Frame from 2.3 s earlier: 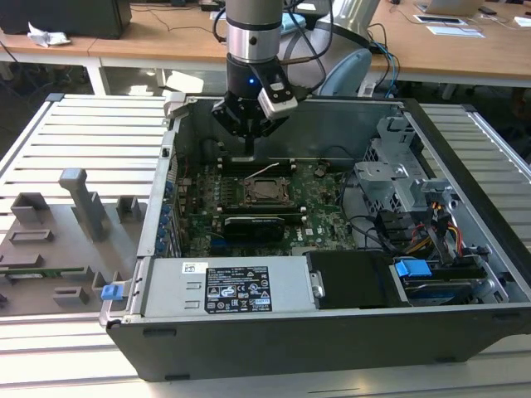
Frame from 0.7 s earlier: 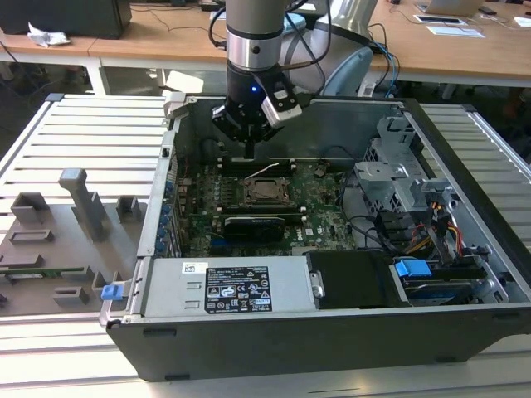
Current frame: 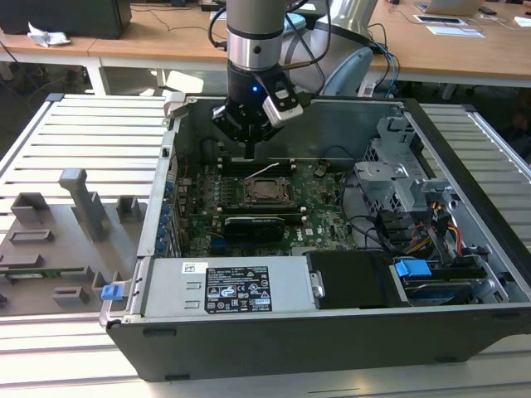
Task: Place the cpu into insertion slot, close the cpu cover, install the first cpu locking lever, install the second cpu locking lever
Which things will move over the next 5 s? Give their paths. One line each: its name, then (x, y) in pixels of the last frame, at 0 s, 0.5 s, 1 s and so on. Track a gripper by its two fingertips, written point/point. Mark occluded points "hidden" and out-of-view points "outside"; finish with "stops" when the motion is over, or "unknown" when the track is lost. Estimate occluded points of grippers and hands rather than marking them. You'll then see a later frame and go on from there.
gripper: (251, 157)/(250, 157) (253, 156)/(253, 156) (253, 157)/(253, 157) (253, 158)/(253, 158) (253, 161)/(252, 161) (253, 162)/(252, 162) (253, 164)/(252, 164) (253, 166)/(252, 166) (253, 168)/(252, 168) (255, 168)/(254, 168) (258, 167)/(257, 167)

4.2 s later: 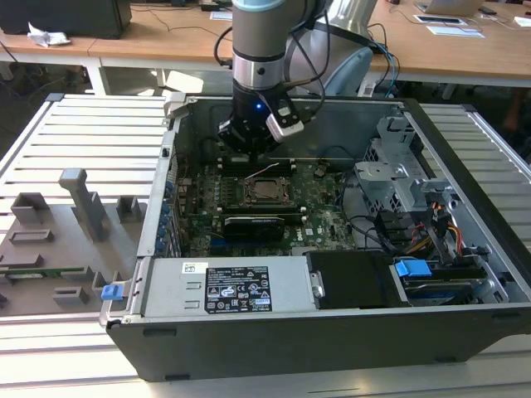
gripper: (253, 168)/(253, 168) (256, 167)/(255, 168) (259, 167)/(259, 167) (262, 168)/(262, 168) (265, 168)/(264, 168) (269, 169)/(268, 169) (272, 172)/(272, 172) (273, 173)/(272, 173) stops

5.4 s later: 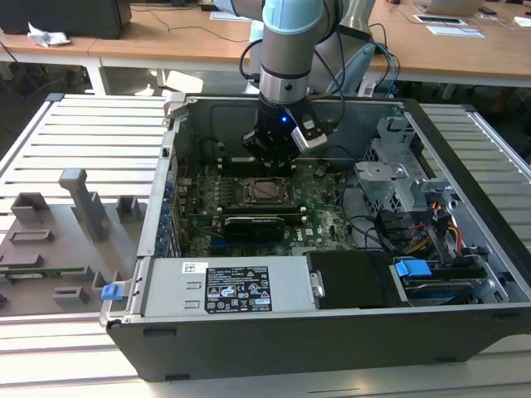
gripper: (273, 175)/(273, 175) (274, 173)/(273, 173) (274, 172)/(273, 172) (273, 171)/(273, 171) (270, 171)/(270, 171) (265, 172)/(264, 172) (259, 172)/(259, 172) (259, 169)/(259, 169) (259, 167)/(259, 167) (256, 169)/(255, 169) (256, 171)/(255, 171)

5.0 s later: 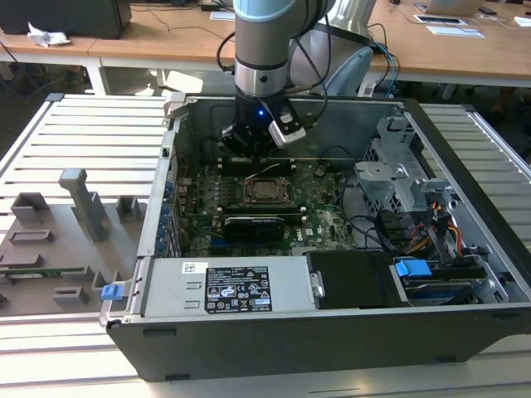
gripper: (256, 171)/(255, 171) (256, 171)/(256, 171) (258, 171)/(258, 171) (263, 172)/(263, 172) (270, 172)/(269, 172) (272, 174)/(271, 174) (273, 176)/(273, 176) (274, 178)/(274, 178) (275, 179)/(274, 179) (275, 179)/(274, 179) (275, 175)/(275, 175)

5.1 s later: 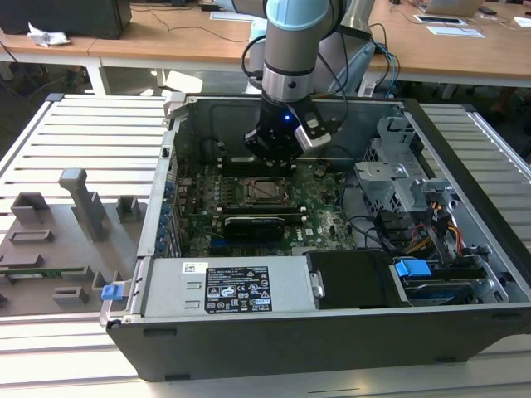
gripper: (275, 175)/(275, 175) (276, 182)/(275, 182) (277, 189)/(276, 189) (277, 187)/(277, 187) (279, 178)/(278, 178) (280, 167)/(279, 167) (280, 164)/(280, 164) (280, 164)/(280, 164) (280, 164)/(280, 164) (281, 165)/(280, 165) (281, 169)/(281, 169)

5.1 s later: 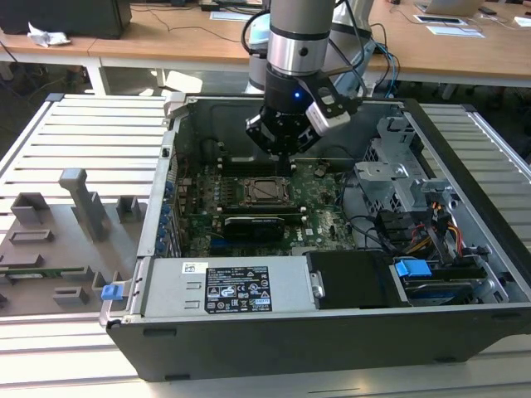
silver cpu locking lever: (263, 192) (263, 192) (263, 192) (263, 192) (263, 196) (262, 200) (261, 203) stops
gripper: (282, 171)/(281, 171) (283, 184)/(282, 185) (282, 193)/(281, 193) (279, 198)/(278, 198) (272, 200)/(271, 200) (262, 204)/(262, 204) (257, 207)/(257, 207) (247, 206)/(247, 206) stops

